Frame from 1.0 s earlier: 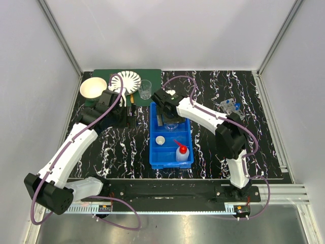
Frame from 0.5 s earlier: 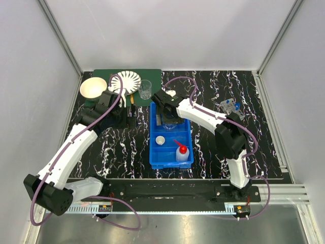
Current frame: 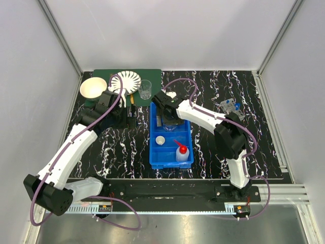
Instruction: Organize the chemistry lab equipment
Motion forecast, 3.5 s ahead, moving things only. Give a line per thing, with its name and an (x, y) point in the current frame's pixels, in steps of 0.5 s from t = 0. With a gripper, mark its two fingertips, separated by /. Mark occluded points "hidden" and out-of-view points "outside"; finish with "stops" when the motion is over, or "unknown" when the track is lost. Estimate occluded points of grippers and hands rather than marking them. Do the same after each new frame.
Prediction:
right gripper: (159, 126)/(175, 124) (159, 126)/(175, 124) (159, 127)/(175, 125) (159, 129)/(175, 126) (158, 130)/(175, 127) (158, 128)/(176, 126) (165, 117)/(181, 116) (197, 107)/(208, 110)

